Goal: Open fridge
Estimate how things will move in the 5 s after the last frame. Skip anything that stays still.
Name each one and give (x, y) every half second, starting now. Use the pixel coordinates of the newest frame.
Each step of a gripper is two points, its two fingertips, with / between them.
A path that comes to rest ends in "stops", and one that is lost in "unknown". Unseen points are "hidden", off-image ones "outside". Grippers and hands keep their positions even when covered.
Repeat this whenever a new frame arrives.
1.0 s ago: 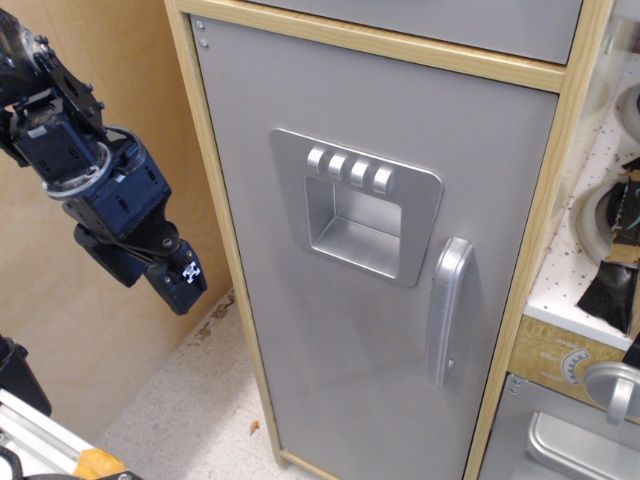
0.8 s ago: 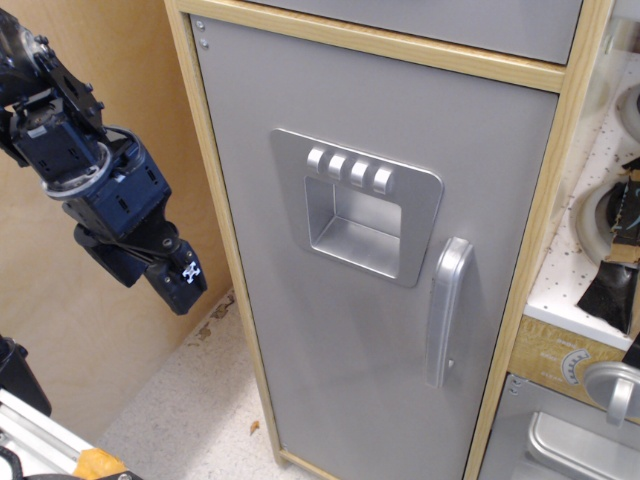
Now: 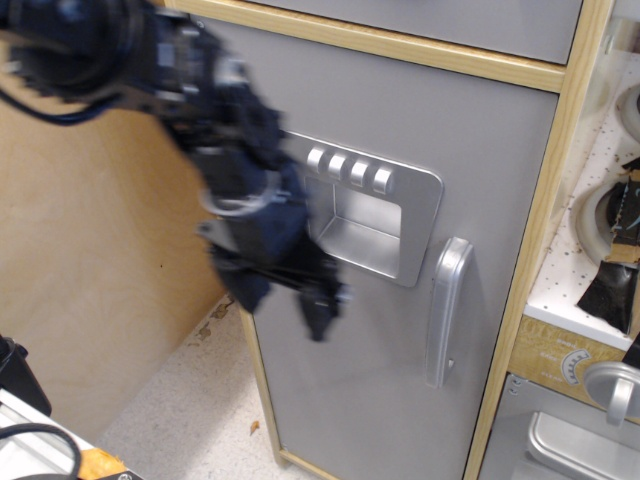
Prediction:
grey toy fridge door: (364, 266) (364, 266) (364, 266) (364, 266) (364, 266) (346, 288) (319, 303) stops
black robot gripper: (251, 312)/(318, 340) (346, 314)/(418, 343) (417, 309)/(488, 338) (418, 293)/(473, 316) (424, 297)/(456, 309) (361, 350)/(395, 365) (298, 427)/(378, 458) (373, 471)/(466, 476) (502, 478)/(612, 478) (473, 400)/(567, 420) (444, 321)/(522, 360)

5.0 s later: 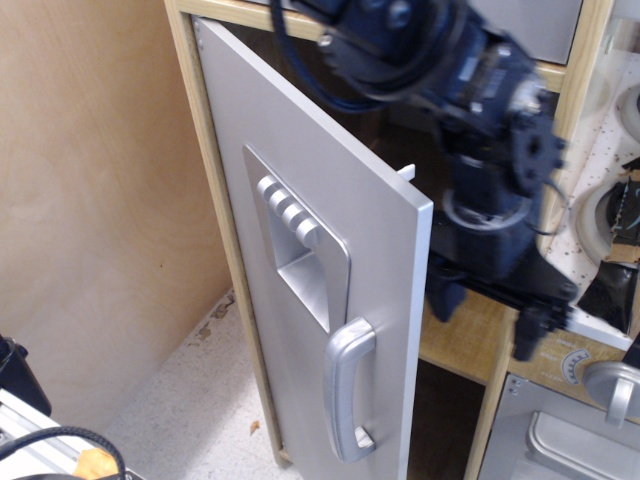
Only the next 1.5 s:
grey toy fridge door: (319, 303) (303, 308) (277, 316) (201, 323)
black robot gripper: (444, 321)/(522, 360) (380, 304)/(449, 343) (314, 279)/(383, 312) (234, 273)/(301, 305)

